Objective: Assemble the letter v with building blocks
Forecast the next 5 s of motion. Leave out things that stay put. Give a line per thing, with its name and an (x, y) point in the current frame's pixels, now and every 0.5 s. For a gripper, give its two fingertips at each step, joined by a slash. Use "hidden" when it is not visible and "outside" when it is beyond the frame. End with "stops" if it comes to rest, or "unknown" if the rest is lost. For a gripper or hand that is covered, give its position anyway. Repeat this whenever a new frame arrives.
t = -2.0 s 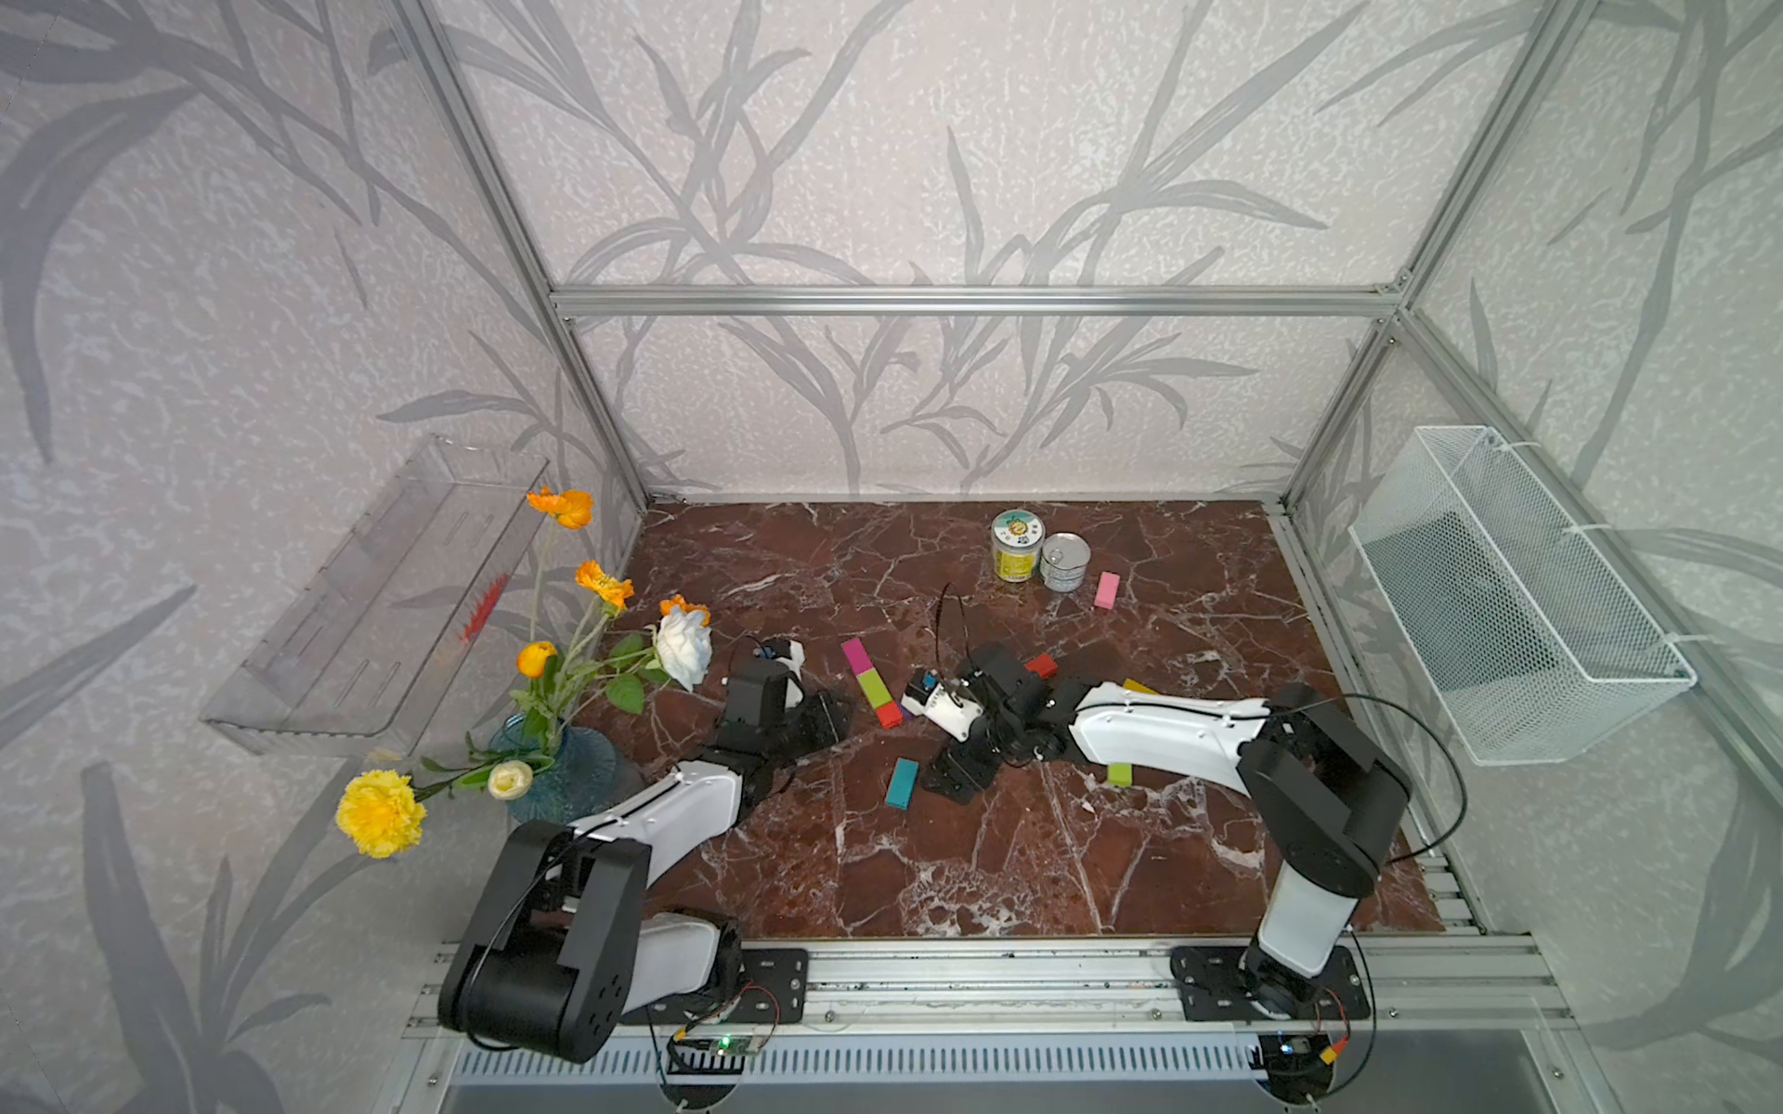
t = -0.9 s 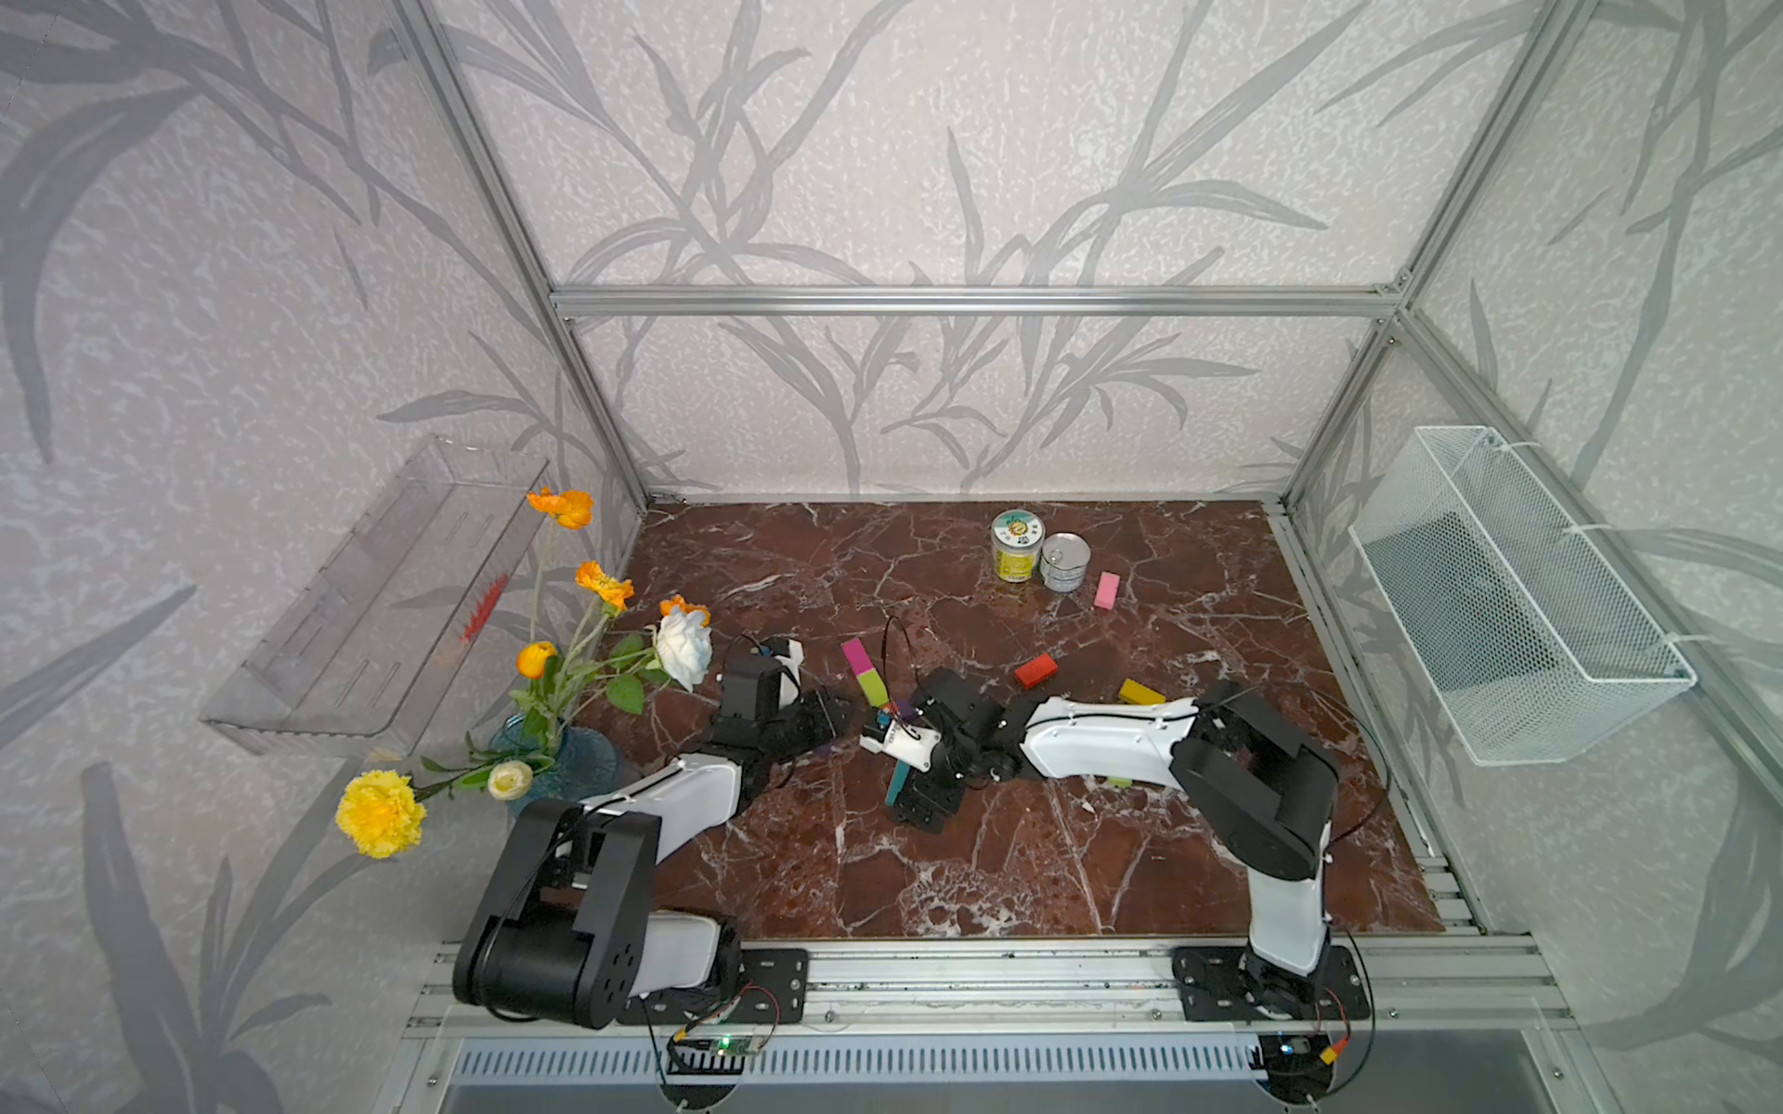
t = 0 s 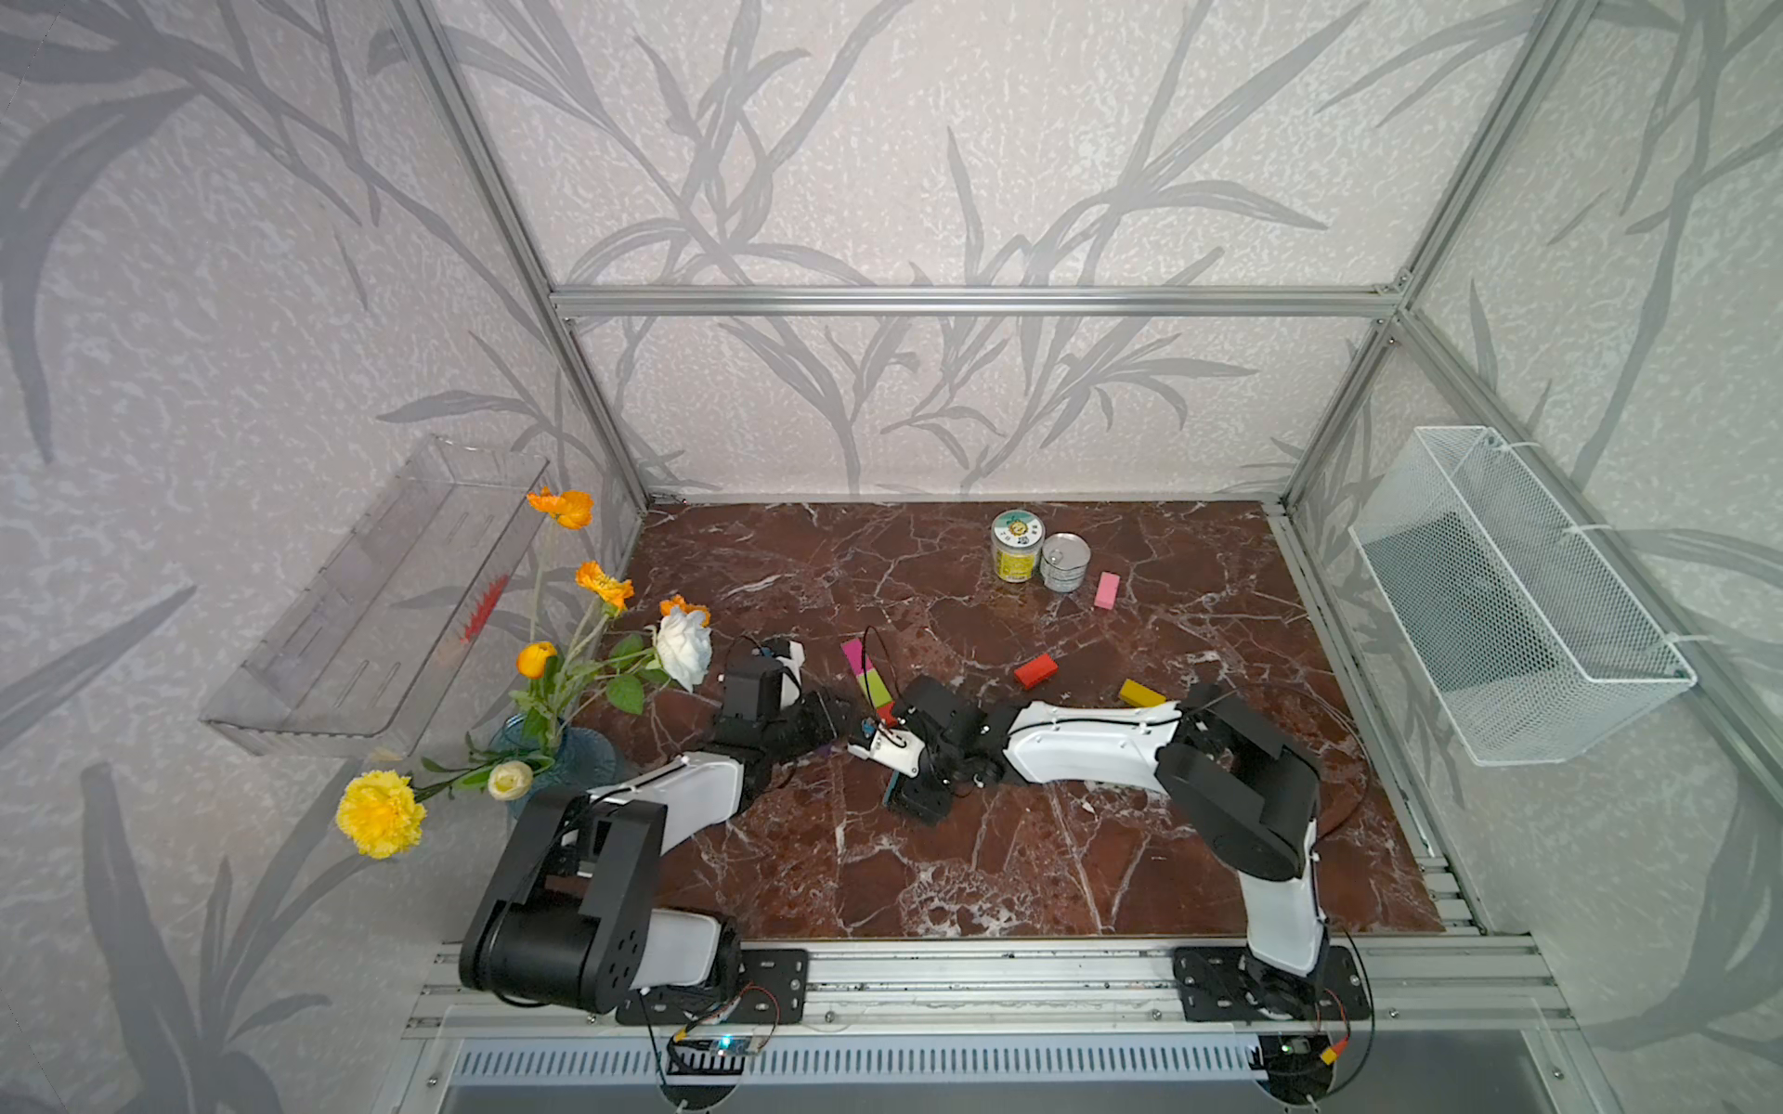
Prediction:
right gripper: (886, 802)/(922, 822) (891, 797)/(922, 813) (925, 735)/(956, 755) (941, 698)/(962, 718) (946, 691)/(964, 710) (946, 690)/(964, 709) (944, 688)/(964, 707) (944, 688)/(964, 707) (944, 688)/(964, 707) (948, 688)/(966, 707) (964, 686)/(979, 706)

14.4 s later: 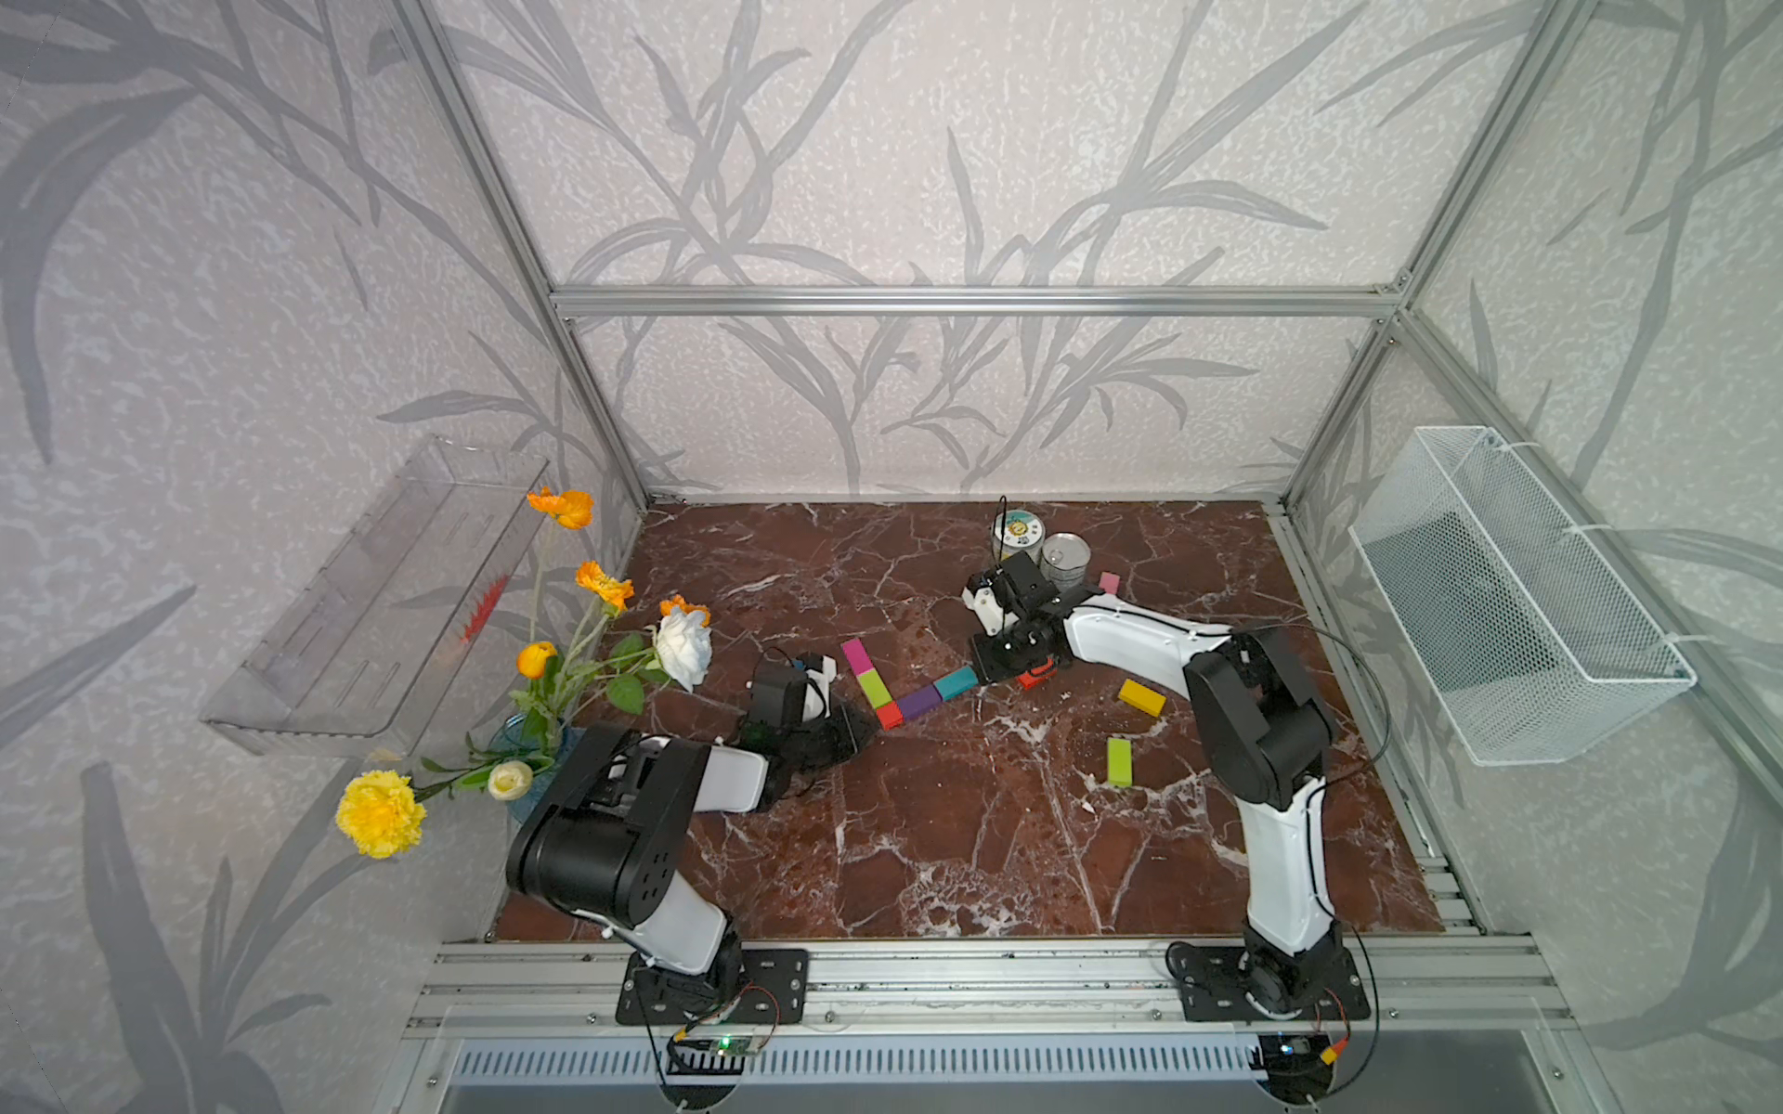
left gripper: (875, 741)/(866, 719) (875, 738)/(868, 715) (875, 736)/(869, 712) (908, 710)/(903, 687) (964, 668)/(960, 647) (1006, 649)/(1004, 631) (1016, 663)/(1014, 646) (1020, 675)/(1017, 658) (1020, 685)/(1014, 668) stops
right gripper: (972, 666)/(986, 682) (982, 661)/(995, 679) (991, 656)/(1005, 675) (1013, 658)/(1026, 678) (1043, 663)/(1055, 684) (1058, 670)/(1070, 692) (1052, 668)/(1062, 690) (1047, 660)/(1056, 682) (1045, 660)/(1053, 679) (1042, 655)/(1053, 675) (1087, 654)/(1101, 676)

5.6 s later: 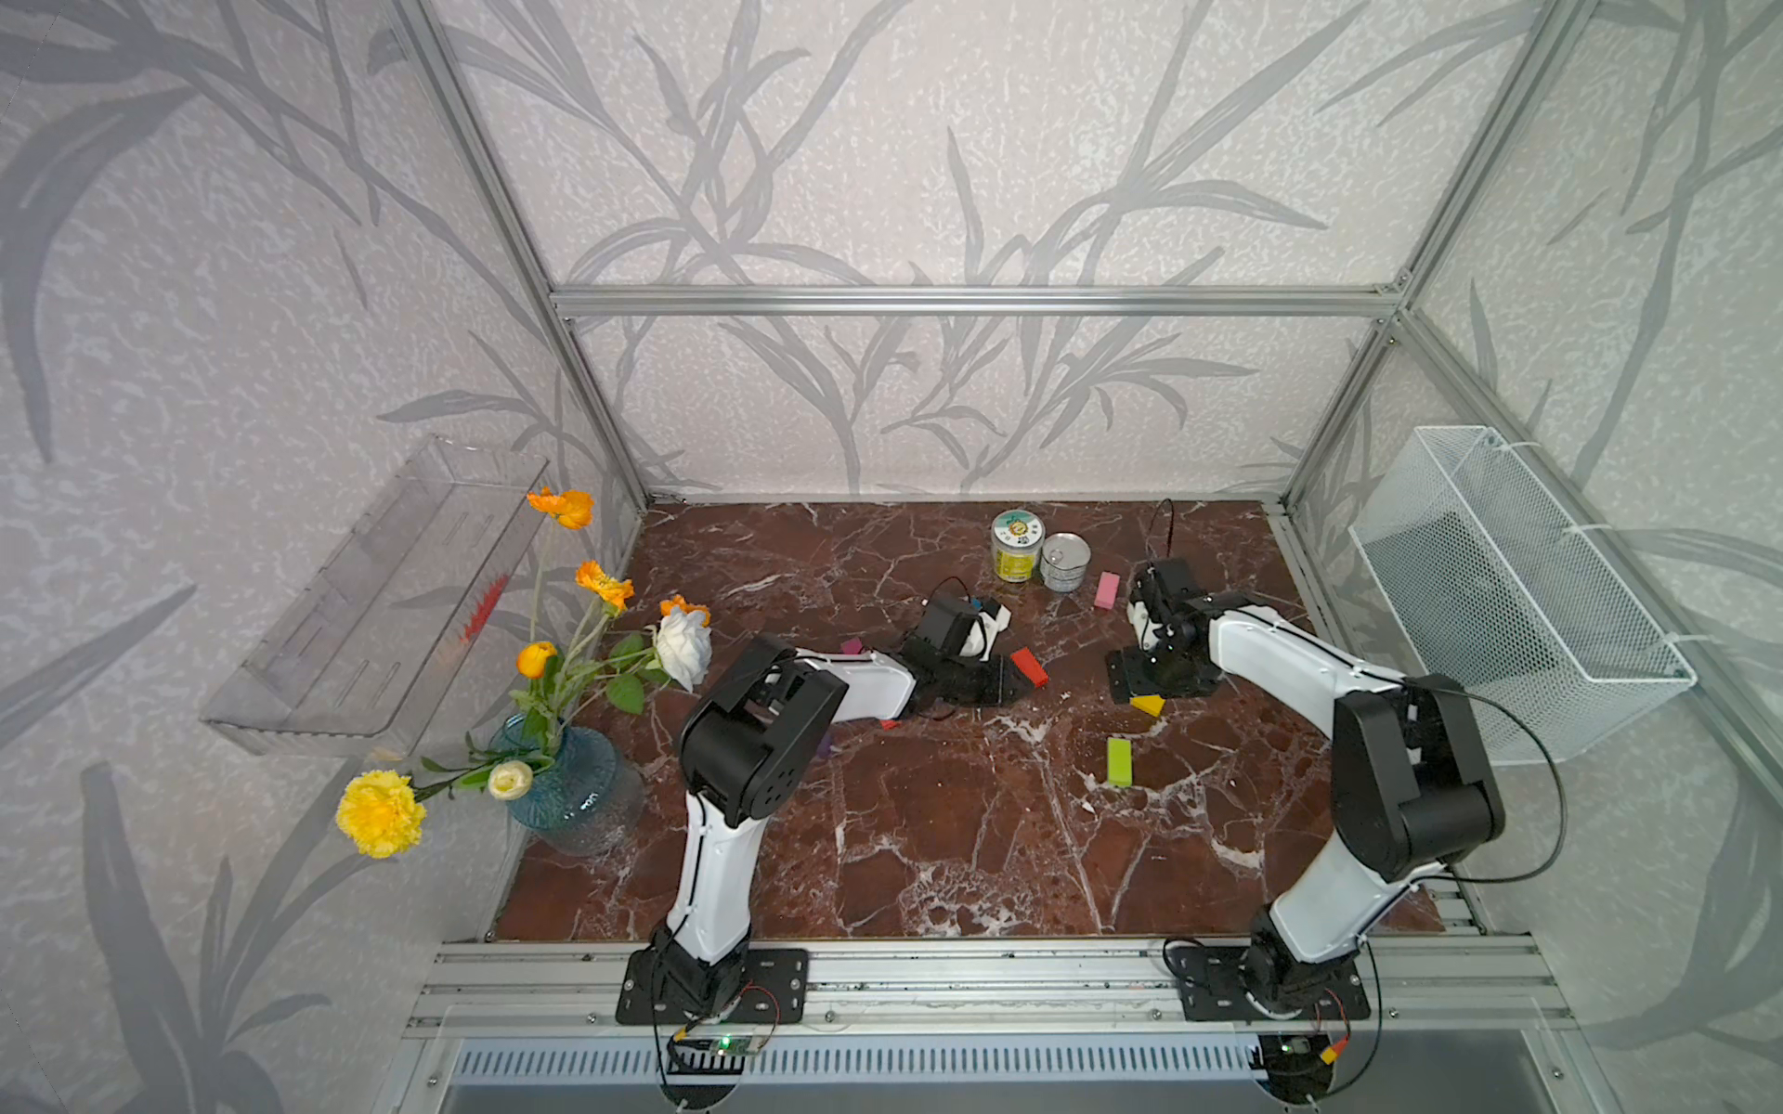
yellow block: (1142, 696) (1142, 696) (1121, 694) (1110, 695) (1107, 697) (1098, 700) hidden hidden (1061, 705) stops
right gripper: (1109, 674)/(1120, 702) (1106, 685)/(1117, 710) (1098, 687)/(1112, 710) (1090, 686)/(1103, 709) (1081, 685)/(1093, 710) (1067, 697)/(1082, 722) (1065, 700)/(1082, 723) (1067, 707)/(1086, 729) (1059, 714)/(1078, 737) stops

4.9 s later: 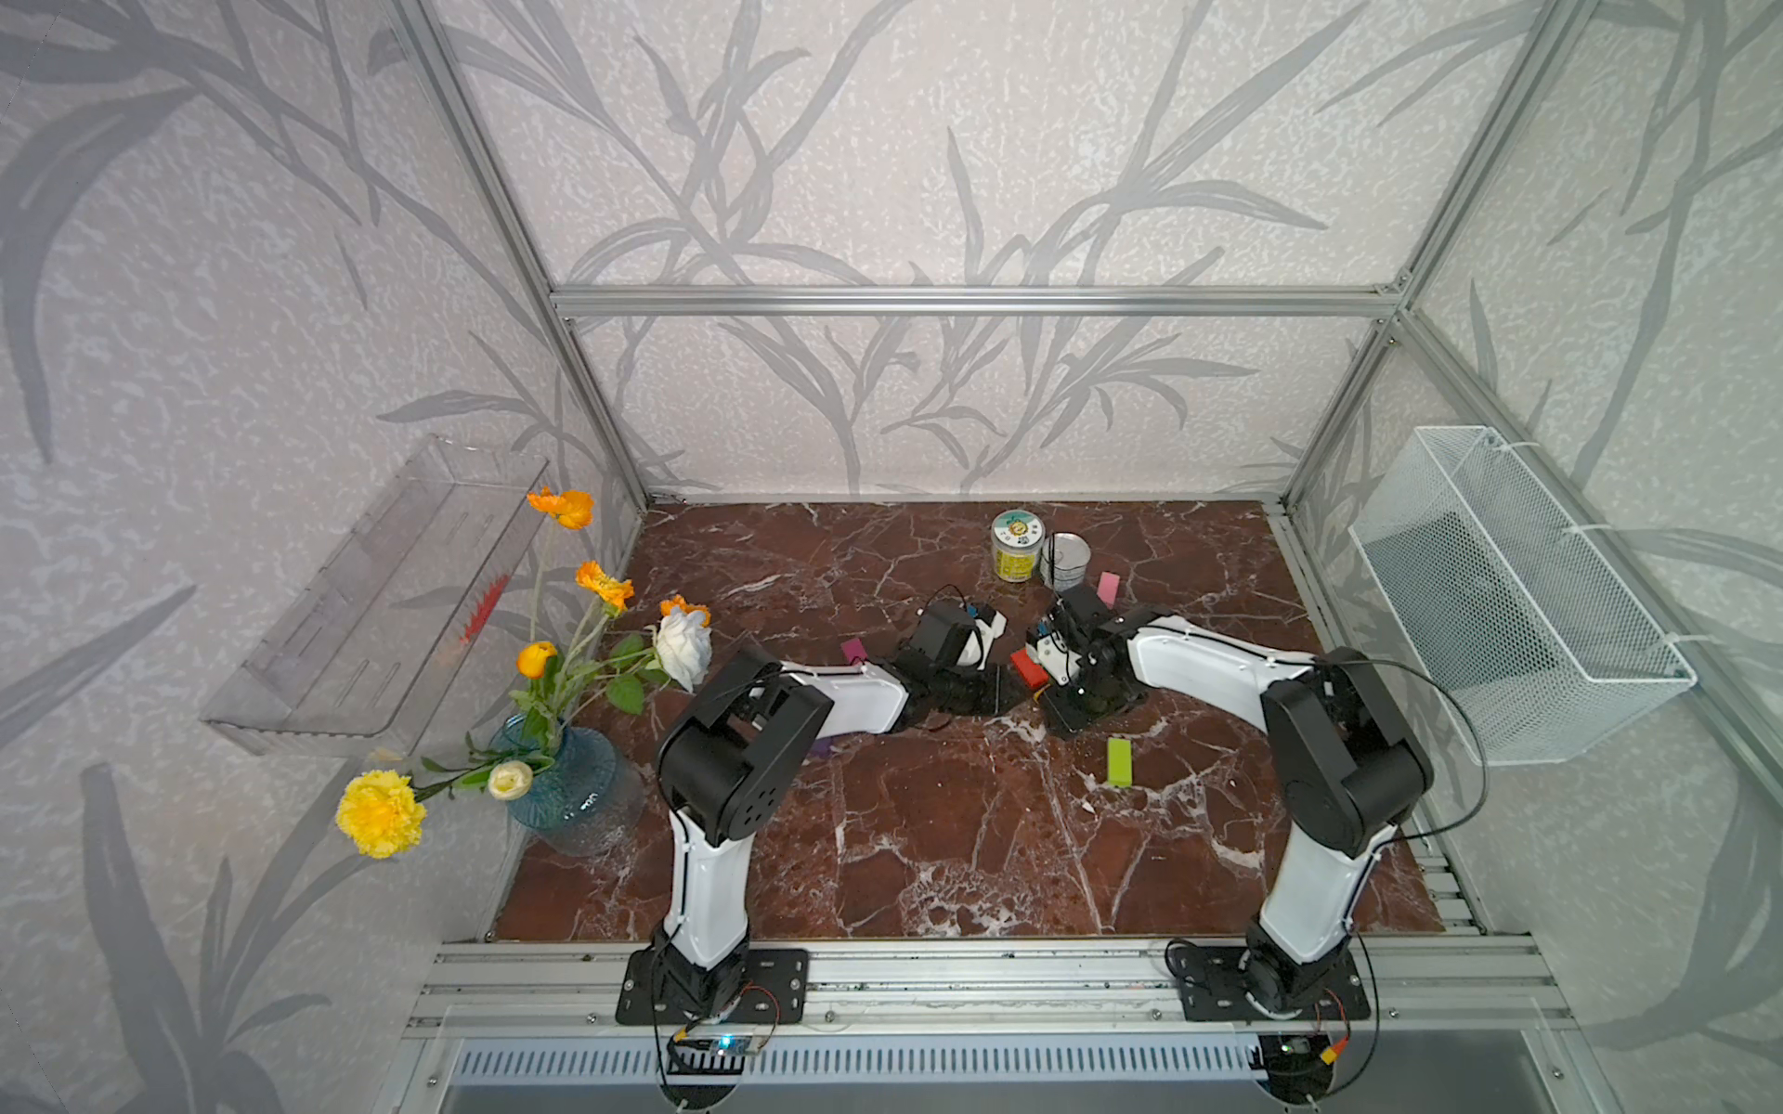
left gripper: (1020, 702)/(1014, 685) (1020, 702)/(1014, 685) (1024, 705)/(1018, 687) (1028, 708)/(1023, 689) (1031, 710)/(1026, 691) (1033, 710)/(1027, 691) (1029, 709)/(1025, 689) (1000, 706)/(1006, 682) (914, 732)/(925, 682) (849, 740)/(851, 687) (833, 724)/(829, 679)
right gripper: (1045, 713)/(1061, 735) (1075, 727)/(1089, 749) (1071, 724)/(1084, 746) (1067, 720)/(1079, 743) (1064, 718)/(1075, 740) (1062, 717)/(1074, 739) (1061, 713)/(1074, 737) (1055, 700)/(1078, 731) (997, 713)/(1036, 749) (930, 731)/(972, 767) (886, 758)/(928, 789)

